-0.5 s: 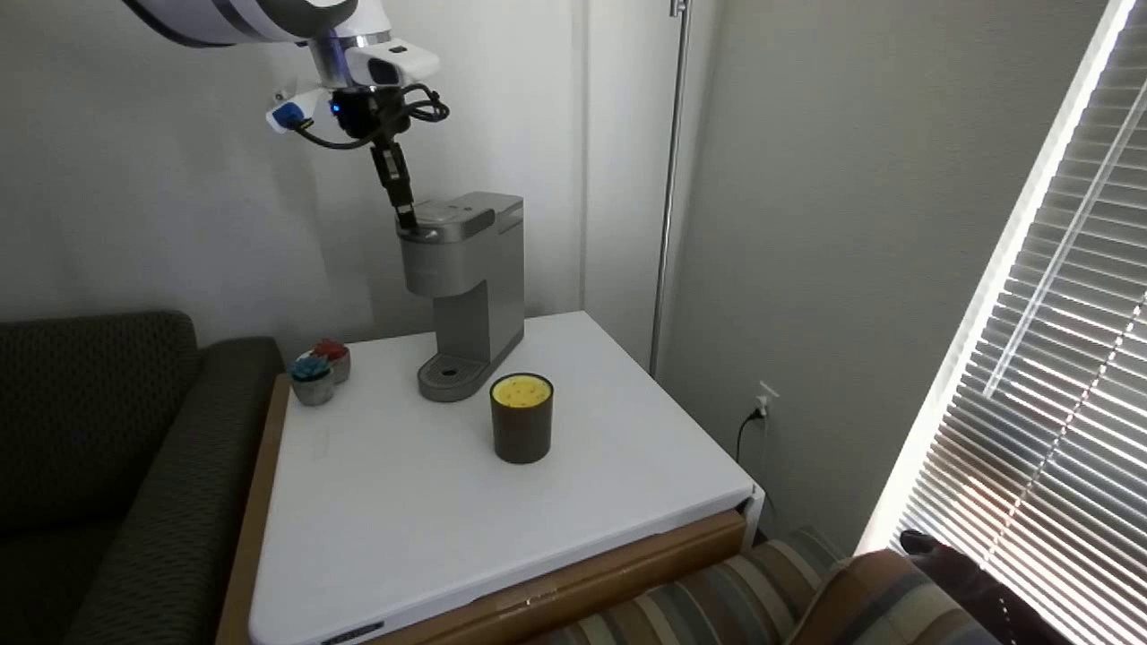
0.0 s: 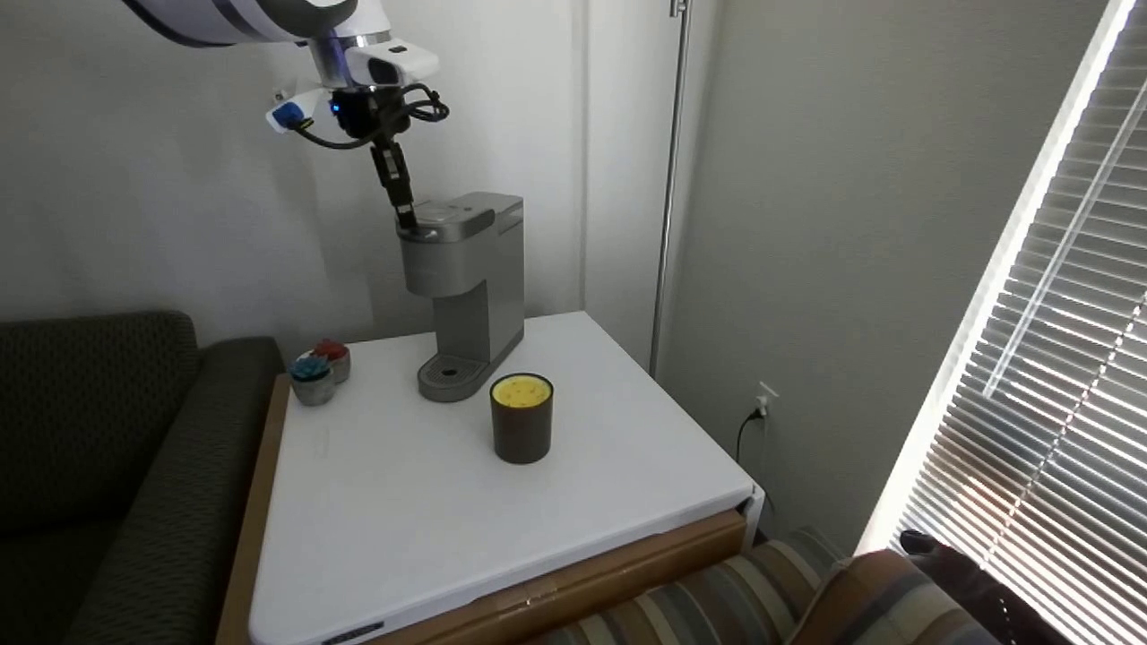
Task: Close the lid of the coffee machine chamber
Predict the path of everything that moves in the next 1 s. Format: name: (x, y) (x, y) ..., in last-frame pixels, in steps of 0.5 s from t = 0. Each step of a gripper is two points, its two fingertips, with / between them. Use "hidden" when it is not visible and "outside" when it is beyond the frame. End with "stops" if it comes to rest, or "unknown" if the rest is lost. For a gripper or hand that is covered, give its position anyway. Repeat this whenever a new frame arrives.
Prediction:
gripper: (410, 227)/(410, 227) (412, 226)/(409, 221) (389, 79)/(366, 57)

